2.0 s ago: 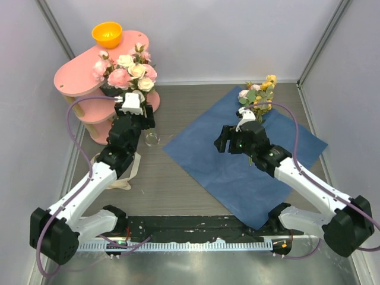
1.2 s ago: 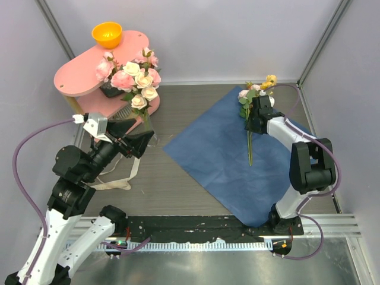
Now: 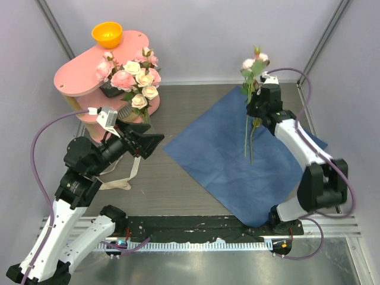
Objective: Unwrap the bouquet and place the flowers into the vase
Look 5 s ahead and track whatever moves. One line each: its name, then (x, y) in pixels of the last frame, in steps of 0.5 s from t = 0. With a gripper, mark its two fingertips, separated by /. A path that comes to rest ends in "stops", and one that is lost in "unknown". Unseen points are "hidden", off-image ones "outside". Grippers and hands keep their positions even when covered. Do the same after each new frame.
pale pink rose stem: (252, 83) (216, 104) (211, 102) (210, 104) (189, 90) (118, 64) (91, 53) (94, 47) (97, 44) (104, 51) (111, 59)
robot's left gripper: (151, 125)/(164, 133) (186, 128)/(195, 130) (206, 124)/(215, 125) (214, 118)/(216, 119) (195, 113)/(195, 113) (130, 86)/(131, 86) (107, 69)/(107, 69) (109, 58)/(110, 58) (118, 64)/(118, 63) (124, 71)/(124, 71) (127, 77)/(128, 77)
robot's right gripper: (248, 108)/(249, 108) (222, 135)/(223, 135) (218, 139)/(218, 139) (217, 143)/(217, 142) (221, 139)/(233, 133) stops

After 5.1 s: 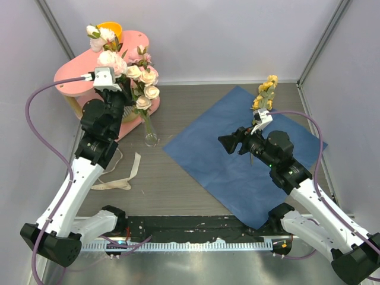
pale pink rose stem: (112, 60) (116, 64) (127, 78) (131, 86) (132, 91) (132, 91) (132, 91) (132, 91) (132, 91) hidden hidden
yellow rose stem: (262, 105) (262, 105) (262, 105) (262, 105) (262, 105) (263, 104) (264, 104) (248, 94) (218, 76) (187, 69) (155, 65)
cream rose stem: (143, 90) (145, 91) (153, 86) stops
deep pink rose stem: (129, 72) (129, 71) (120, 76) stops
robot's left gripper: (128, 78)/(128, 78) (131, 81)/(132, 81) (138, 95)/(138, 95) (136, 101)/(143, 101) (125, 103)/(146, 104) (143, 114)/(159, 125) (155, 126)/(166, 137) (171, 124)/(178, 134) (209, 123)/(214, 133) (219, 104)/(224, 109) (218, 104)/(218, 105)
robot's right gripper: (219, 137)/(232, 133) (219, 138)/(232, 133) (219, 138)/(232, 133) (218, 138)/(231, 134) (227, 133)/(242, 135) (250, 135)/(262, 139) (252, 138)/(252, 138) (235, 116)/(236, 116) (224, 138)/(224, 137) (225, 150)/(225, 149) (221, 150)/(226, 137)

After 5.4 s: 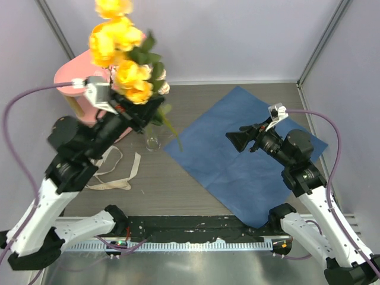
pale pink rose stem: hidden (132, 91) (132, 91) (132, 91) (135, 90) (139, 89) (141, 90) (141, 91) (142, 93) (142, 96) (141, 100)
yellow rose stem: (132, 62) (90, 63) (62, 68) (60, 71) (70, 71) (81, 73) (89, 71) (97, 69) (105, 67) (111, 74) (114, 84)
cream rose stem: (153, 88) (153, 88) (153, 88) (153, 88) (154, 84) (157, 77) (158, 78) (158, 81) (159, 84) (159, 92) (159, 101)
deep pink rose stem: (122, 74) (122, 74) (122, 74) (122, 74) (124, 73) (128, 73) (130, 72) (131, 72) (132, 72) (137, 75) (144, 77)
clear glass vase: (151, 135) (151, 135) (151, 135) (151, 135) (152, 135) (155, 135) (156, 135) (155, 136) (155, 136) (157, 138) (159, 140)
robot's left gripper: (164, 95)/(165, 95) (117, 86)/(118, 86) (92, 83)/(93, 82) (95, 81)/(96, 80) (106, 84)/(107, 83) (111, 86)/(112, 85) (116, 87)/(117, 86) (122, 84)/(123, 84) (124, 84)/(125, 84) (133, 99)/(134, 99) (134, 104)/(136, 104)

